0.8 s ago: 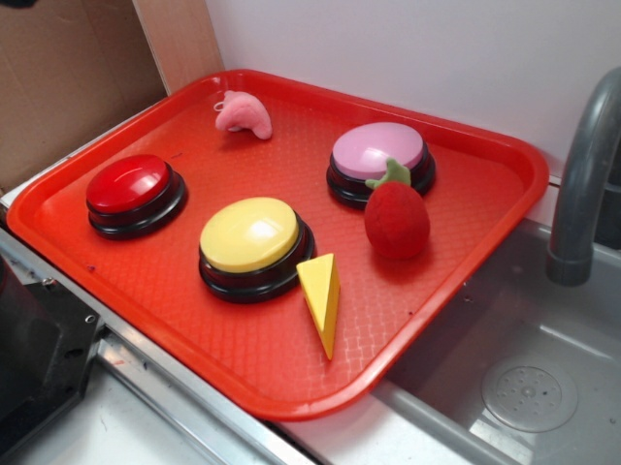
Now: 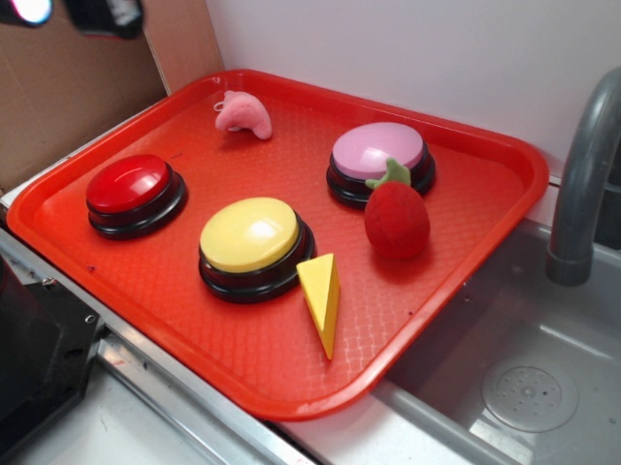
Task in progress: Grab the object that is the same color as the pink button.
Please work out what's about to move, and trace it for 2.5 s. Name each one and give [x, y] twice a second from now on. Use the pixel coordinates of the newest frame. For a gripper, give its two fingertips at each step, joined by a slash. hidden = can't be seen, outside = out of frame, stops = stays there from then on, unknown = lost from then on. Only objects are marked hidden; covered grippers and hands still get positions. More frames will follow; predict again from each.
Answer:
robot's right gripper: [45, 34]/[118, 42] [152, 61]/[233, 56] [206, 110]/[273, 101] [216, 128]/[273, 117] [229, 133]/[273, 128] [254, 131]/[296, 136]

